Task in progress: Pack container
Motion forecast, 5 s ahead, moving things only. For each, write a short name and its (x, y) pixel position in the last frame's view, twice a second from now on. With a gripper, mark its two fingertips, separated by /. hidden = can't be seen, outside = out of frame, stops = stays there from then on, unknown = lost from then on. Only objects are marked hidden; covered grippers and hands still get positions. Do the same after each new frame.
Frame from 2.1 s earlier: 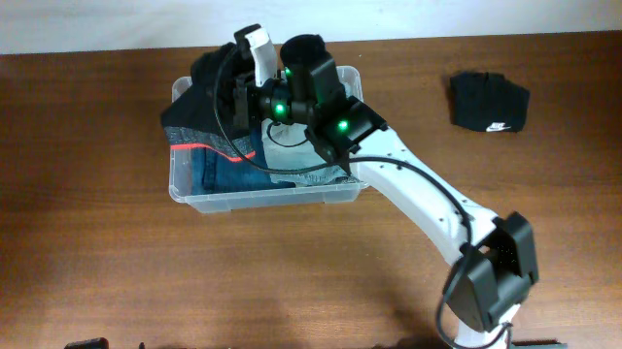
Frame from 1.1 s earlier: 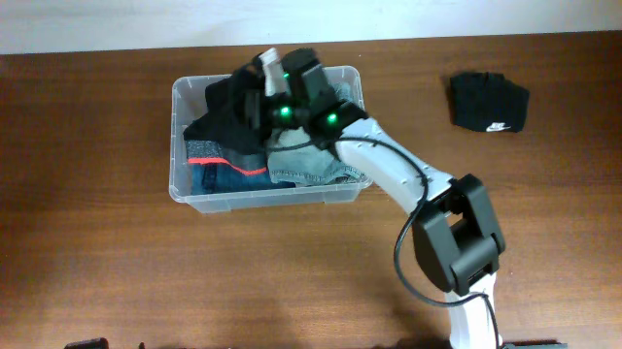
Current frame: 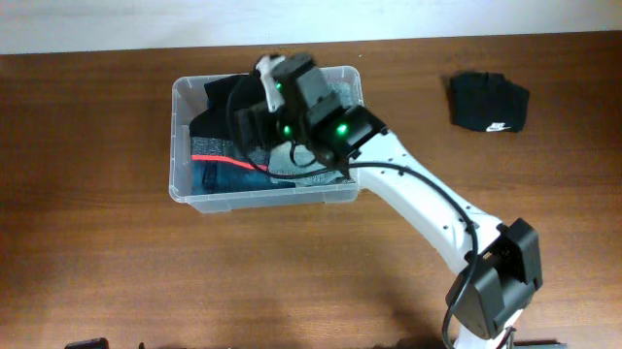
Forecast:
black garment with red-trimmed waistband: (236, 119) (236, 119) (236, 120) (236, 123) (236, 129) (240, 142) (244, 149) (245, 146) (247, 143) stops
robot's right gripper: (236, 128)/(279, 110) (264, 127)/(306, 114) (247, 140)/(284, 126) (239, 148)/(266, 137) (246, 152)/(247, 152) (236, 155)/(237, 155) (237, 156)/(268, 150) (277, 122)/(319, 107) (267, 99)/(296, 86) (267, 128)/(268, 128) (272, 150)/(272, 150)

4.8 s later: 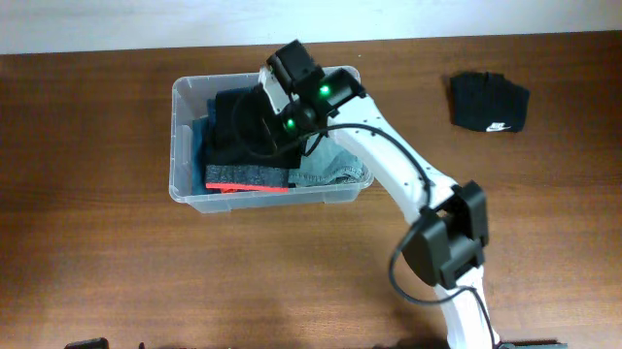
robot's right gripper: (272, 140)/(272, 140) (261, 151)/(261, 151) (260, 145)/(260, 144) (240, 106)/(240, 105) (247, 119)/(248, 119) (266, 102)/(266, 101) (274, 126)/(274, 126) (282, 111)/(284, 110) (288, 128)/(290, 127) (264, 174)/(264, 173) (263, 162)/(274, 154)

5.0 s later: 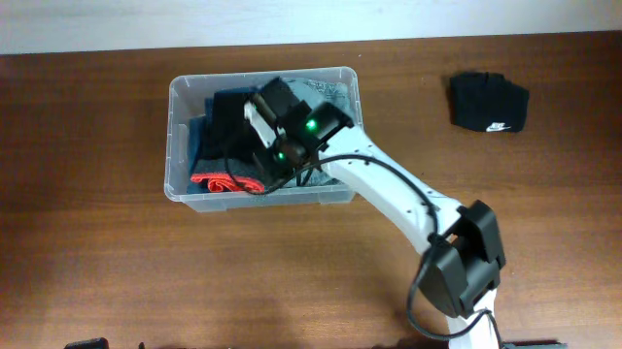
black Nike garment: (489, 102) (489, 102) (489, 102) (489, 102) (489, 102) (489, 102) (489, 102) (486, 98) (484, 94) (479, 92) (450, 30)
robot's right gripper: (263, 162)/(274, 154) (400, 39)/(453, 43) (500, 65)/(535, 89) (513, 57)/(525, 100) (508, 82)/(515, 124) (492, 101)/(498, 140) (493, 90)/(498, 128) (493, 88)/(496, 122) (492, 111)/(492, 117) (491, 110)/(491, 110) (475, 21)/(475, 21)

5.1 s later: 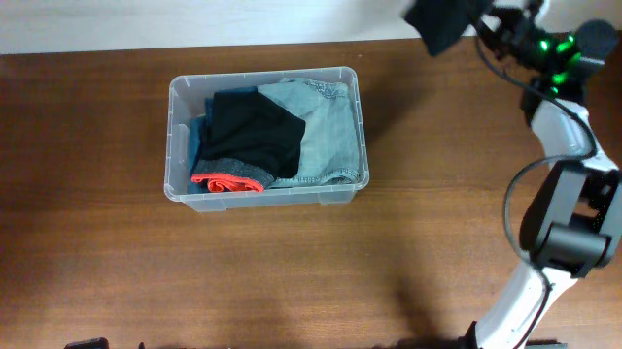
black Nike garment: (443, 15) (267, 56) (236, 89) (209, 123) (197, 145) (197, 148) (197, 148) (199, 148) (202, 148) (208, 144) (214, 140)
robot's right gripper: (459, 5)/(459, 5) (284, 63)/(284, 63) (231, 114)/(231, 114) (211, 122)/(211, 122) (200, 124)/(219, 126) (195, 91)/(203, 88) (205, 101)/(208, 99) (170, 126)/(170, 126) (187, 139)/(187, 139) (237, 113)/(237, 113) (226, 104)/(226, 104)

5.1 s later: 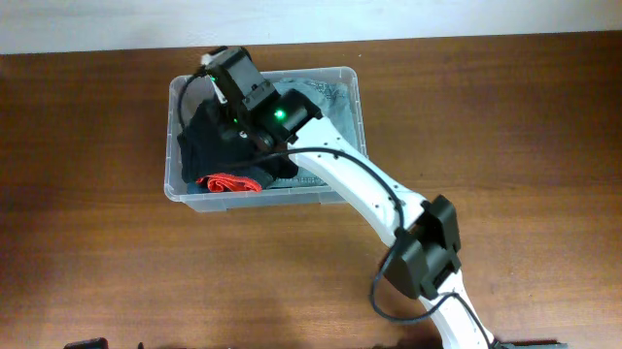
robot's right gripper: (219, 104)/(219, 104) (230, 152)/(230, 152) (230, 157)/(230, 157) (215, 105)/(216, 105) (237, 124)/(238, 123) (235, 102)/(278, 79) (369, 62)/(435, 52) (398, 124)/(465, 114) (393, 127)/(459, 116) (431, 113)/(498, 112) (451, 138)/(511, 135)

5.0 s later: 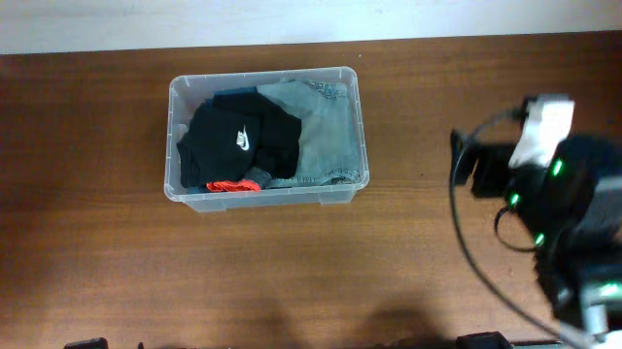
robot's left gripper: outside outside outside outside outside outside (44, 317)/(132, 302) (105, 224)/(177, 222) (128, 222)/(191, 219) (132, 217)/(194, 214) (142, 218)/(200, 215)
robot's right gripper: (451, 138)/(511, 135) (430, 200)/(481, 190) (426, 211)/(475, 200) (424, 214)/(472, 206) stops

